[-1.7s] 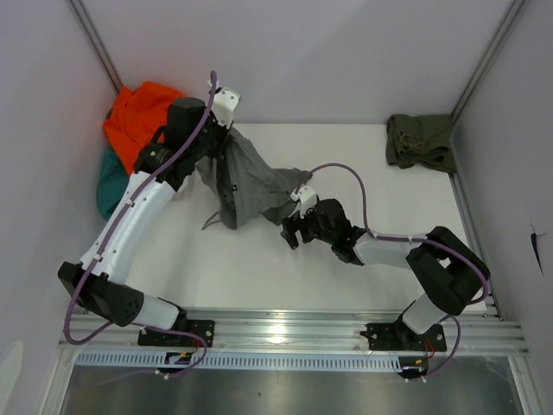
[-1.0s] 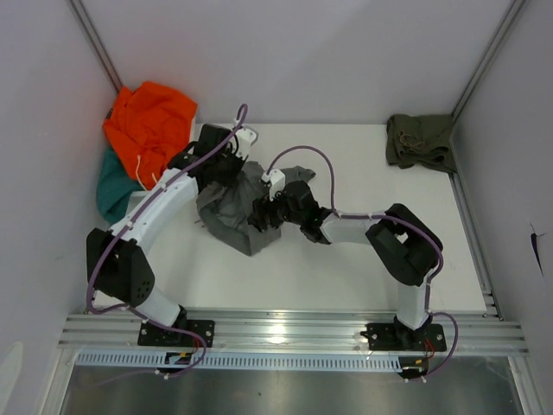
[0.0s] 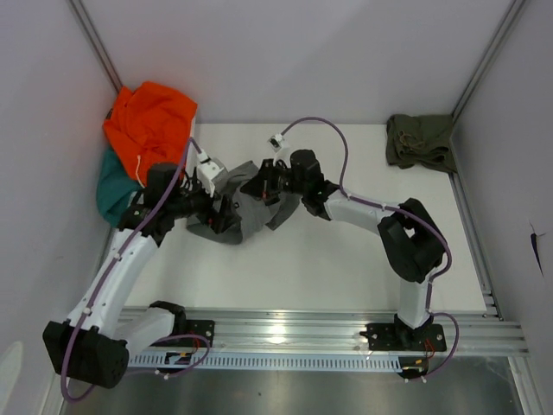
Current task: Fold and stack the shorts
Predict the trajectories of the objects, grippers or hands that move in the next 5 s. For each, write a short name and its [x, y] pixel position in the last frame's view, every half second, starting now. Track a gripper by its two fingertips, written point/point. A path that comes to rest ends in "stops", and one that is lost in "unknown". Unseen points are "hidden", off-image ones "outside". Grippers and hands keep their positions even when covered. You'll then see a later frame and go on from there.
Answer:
grey shorts: [243, 202] [243, 202] [244, 202] [241, 202] [238, 201] [229, 203] [223, 205] [222, 204] [220, 203] [214, 184] [216, 169]
robot's left gripper: [222, 198]/[240, 217] [229, 206]/[243, 220] [231, 208]/[243, 216] [235, 200]/[235, 200] [200, 175]/[200, 175] [181, 174]/[181, 174] [174, 169]/[174, 169] [173, 170]/[173, 170] [171, 170]/[171, 170] [155, 132]/[155, 132] [146, 123]/[146, 123]
robot's right gripper: [241, 189]/[241, 189] [237, 185]/[237, 185] [236, 183]/[236, 183] [234, 178]/[237, 178] [268, 178]/[284, 174] [287, 206]/[302, 197] [289, 215]/[300, 207] [282, 213]/[293, 204] [285, 211]/[287, 210] [307, 169]/[307, 169] [356, 152]/[356, 152]

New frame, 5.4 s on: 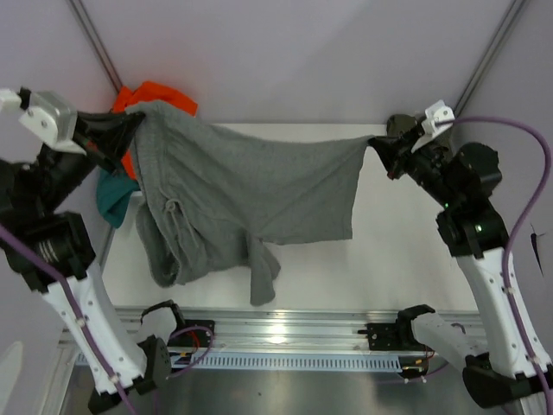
grey shorts: [235, 195] [252, 178] [269, 161] [281, 192] [289, 208] [291, 222] stops
robot's left gripper: [141, 107]/[141, 107] [153, 38]/[153, 38] [209, 130]/[209, 130] [233, 206]/[233, 206] [243, 250]/[243, 250] [246, 275]/[244, 289] [241, 248]/[245, 265] [207, 207]/[221, 215] [201, 214]/[216, 219] [200, 217]/[212, 220] [202, 219]/[212, 222]
robot's right gripper: [371, 137]/[371, 137] [361, 76]/[361, 76] [381, 122]/[381, 122] [395, 177]/[395, 177] [399, 183]/[399, 183] [414, 201]/[419, 202] [402, 175]/[422, 178] [334, 162]/[344, 161] [316, 161]/[328, 161] [317, 159]/[329, 158] [320, 162]/[322, 162]

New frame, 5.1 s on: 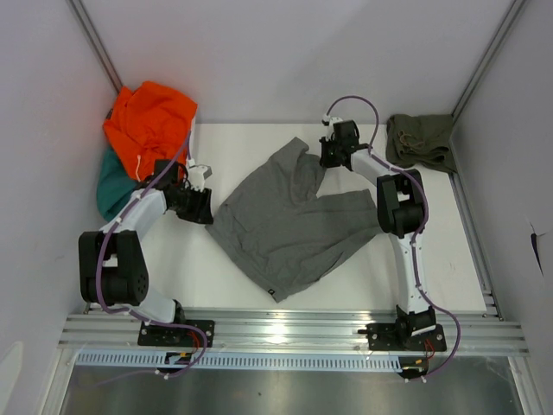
grey shorts: [291, 223] [295, 218] [301, 214] stops
robot's left gripper: [202, 219]/[212, 222] [203, 220]/[213, 222] [203, 219]/[213, 222] [204, 200]/[220, 204] [218, 208]/[231, 211] [221, 207]/[221, 207] [211, 201]/[211, 201] [215, 201]/[215, 201] stops
robot's right gripper: [321, 163]/[321, 163] [337, 165]/[337, 165] [352, 166]/[352, 166] [352, 167]/[352, 167] [352, 167]/[352, 167] [355, 169]/[355, 169] [361, 173]/[365, 176] [345, 139]/[356, 143] [320, 141]/[329, 142] [315, 143]/[322, 144] [316, 139]/[326, 140]

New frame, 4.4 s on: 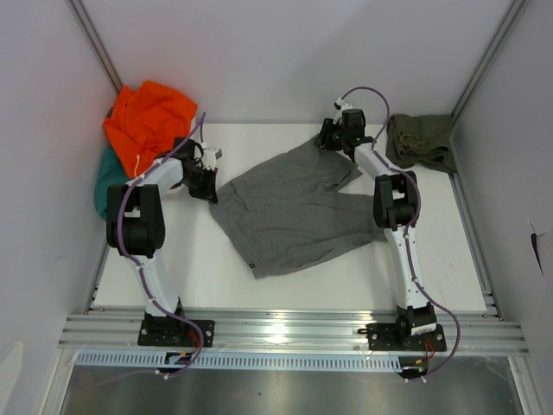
grey shorts: [299, 210] [299, 210] [299, 210] [299, 209] [299, 208] [299, 208] [296, 203] stops
robot's left gripper: [217, 202]/[217, 202] [217, 202]/[217, 202] [217, 202]/[217, 202] [217, 202]/[217, 202] [217, 202]/[217, 202] [217, 202]/[217, 202] [214, 187]/[214, 187] [201, 181]/[219, 185] [218, 200]/[233, 217] [230, 233]/[238, 257] [244, 248]/[247, 273]
robot's right gripper: [315, 143]/[323, 144] [315, 140]/[325, 141] [320, 141]/[323, 141] [319, 133]/[319, 133] [337, 129]/[354, 135] [350, 145]/[370, 151] [382, 180]/[399, 187] [373, 198]/[384, 202] [369, 196]/[374, 198] stops

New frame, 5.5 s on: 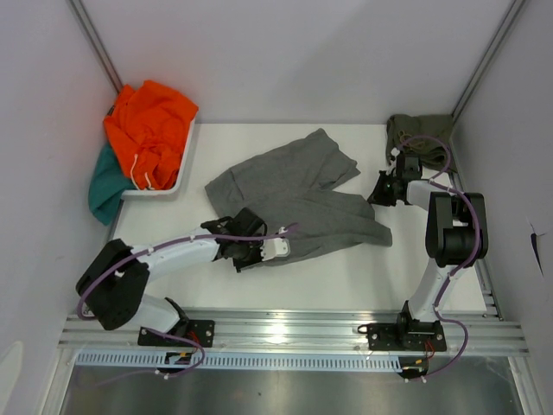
grey shorts: [294, 201] [297, 202] [296, 207] [296, 207] [296, 207] [296, 207] [297, 208] [304, 216] [306, 221] [310, 224] [314, 222]
robot's left gripper: [252, 263]/[252, 265] [252, 267]/[252, 267] [247, 272]/[247, 272] [247, 272]/[247, 272] [249, 272]/[249, 272] [250, 272]/[250, 272] [251, 273]/[251, 273] [256, 281]/[256, 281] [263, 282]/[263, 282] [276, 283]/[276, 283] [265, 261]/[265, 261]
robot's right gripper: [368, 200]/[368, 200] [374, 172]/[374, 172] [371, 172]/[380, 175] [368, 196]/[392, 206] [376, 232]/[391, 251] [375, 242]/[384, 259] [381, 241]/[384, 247] [400, 247]/[400, 247] [413, 225]/[413, 225] [421, 207]/[421, 207] [393, 175]/[393, 175]

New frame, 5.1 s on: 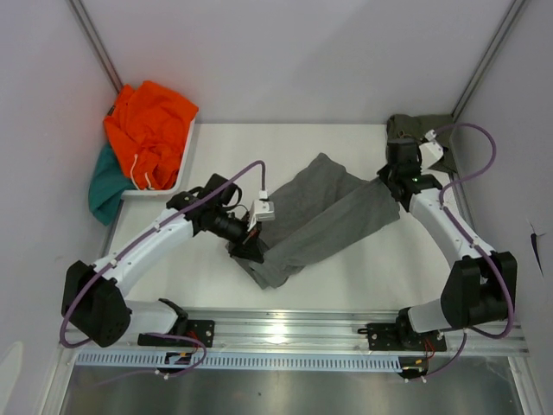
grey shorts: [314, 221] [306, 216] [303, 214] [300, 214] [298, 214] [297, 214] [297, 214] [297, 215] [295, 219] [294, 222] [287, 223]
robot's left gripper: [263, 260]/[263, 260] [250, 248]/[250, 248] [240, 240]/[240, 240] [231, 236]/[231, 236] [218, 235]/[227, 239] [211, 215]/[227, 222] [216, 236]/[231, 240] [220, 234]/[234, 235] [222, 233]/[233, 234] [224, 225]/[227, 225] [215, 202]/[232, 202]
robot's right gripper: [389, 173]/[389, 173] [364, 144]/[364, 144] [347, 150]/[347, 150] [338, 151]/[338, 151] [331, 142]/[347, 154] [307, 135]/[327, 138] [261, 210]/[275, 203] [256, 237]/[266, 230] [254, 254]/[262, 248] [233, 254]/[239, 250] [216, 239]/[224, 236]

